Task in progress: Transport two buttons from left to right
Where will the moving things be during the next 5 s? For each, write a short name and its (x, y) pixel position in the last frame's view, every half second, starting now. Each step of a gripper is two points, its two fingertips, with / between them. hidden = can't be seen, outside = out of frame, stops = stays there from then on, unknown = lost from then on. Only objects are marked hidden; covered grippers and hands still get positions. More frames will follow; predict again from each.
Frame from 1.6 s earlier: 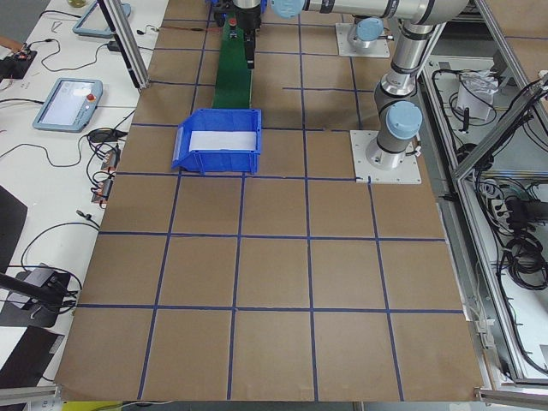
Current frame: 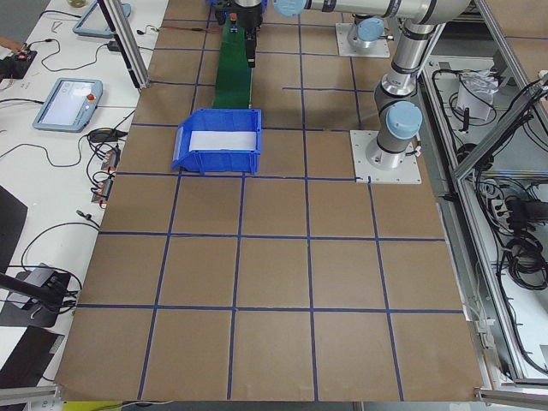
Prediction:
robot's right gripper: (241, 22)/(225, 20) (234, 20)/(227, 19) outside outside outside outside outside outside outside outside outside

